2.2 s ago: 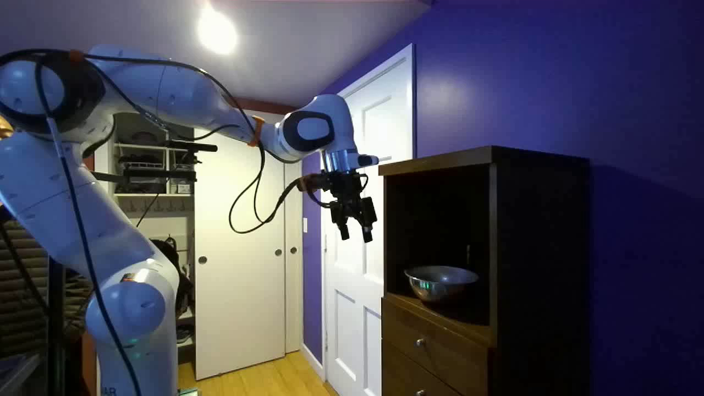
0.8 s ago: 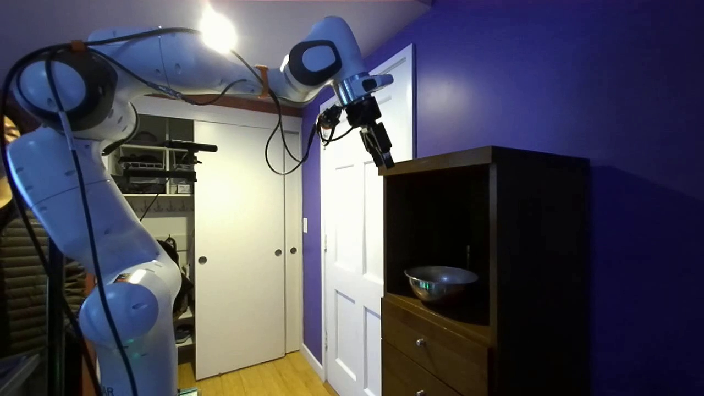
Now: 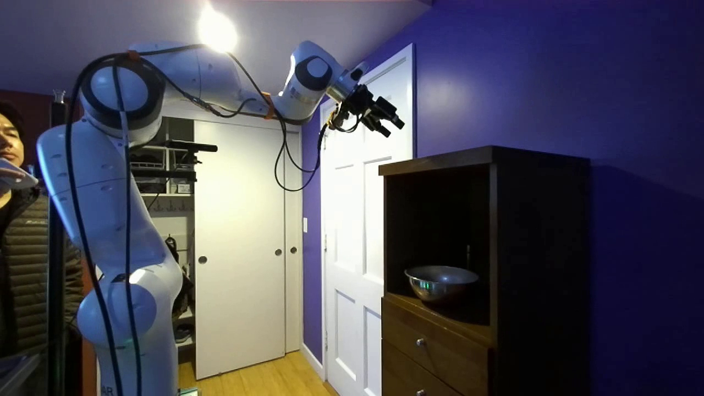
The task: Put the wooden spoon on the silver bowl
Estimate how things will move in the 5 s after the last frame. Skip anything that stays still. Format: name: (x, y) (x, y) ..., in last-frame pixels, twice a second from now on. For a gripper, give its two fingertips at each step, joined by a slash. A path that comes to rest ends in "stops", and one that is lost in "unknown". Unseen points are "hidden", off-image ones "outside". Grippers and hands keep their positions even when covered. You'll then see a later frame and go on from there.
gripper: (402, 126)/(390, 134) (408, 128)/(396, 140) (389, 141)/(380, 151) (378, 153)/(375, 158) (377, 155)/(381, 156) (389, 147)/(393, 147) (396, 146)/(400, 153) (387, 147)/(389, 160) (381, 153)/(385, 163) (381, 155)/(387, 162) (390, 152)/(397, 155)

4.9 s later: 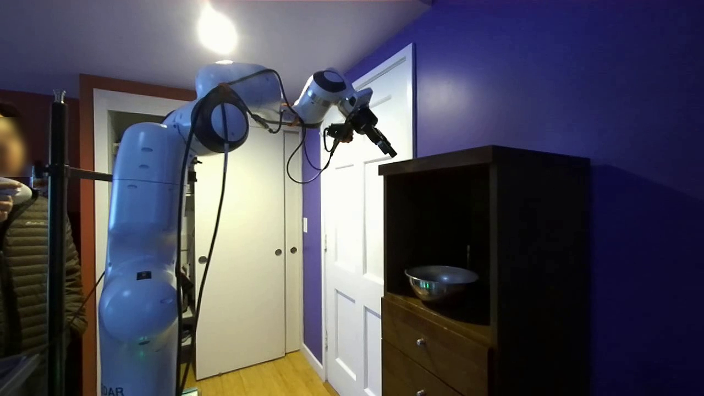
wooden spoon: hidden hidden hidden hidden (463, 140) (468, 112) (449, 102) (383, 194) (374, 253) (382, 255) (393, 246)
gripper: (388, 152)/(395, 155) (400, 158)/(405, 162) (402, 162)/(404, 164) (402, 161)/(403, 162) (405, 145)/(407, 145) (405, 120)/(409, 121) (372, 114)/(377, 117) (321, 157)/(325, 160) (320, 214)/(322, 215) (328, 221)/(329, 222) (349, 196)/(349, 195)

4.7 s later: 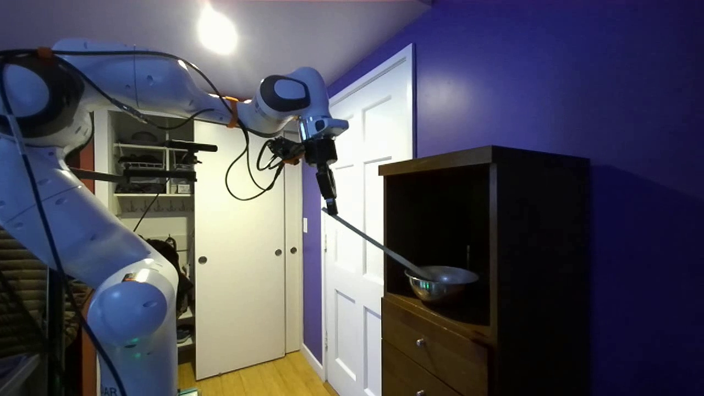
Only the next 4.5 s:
wooden spoon: (386, 250) (397, 244) (407, 238) (417, 230) (413, 239) (412, 252) (417, 259) (422, 263) stops
gripper: (335, 214)/(335, 215) (354, 196)/(353, 195) (362, 221)/(362, 220) (371, 220)/(370, 219) (370, 235)/(368, 233) (372, 249)/(371, 247) (375, 257)/(374, 255) (380, 261)/(379, 259) (386, 265)/(381, 260) (387, 255)/(379, 243)

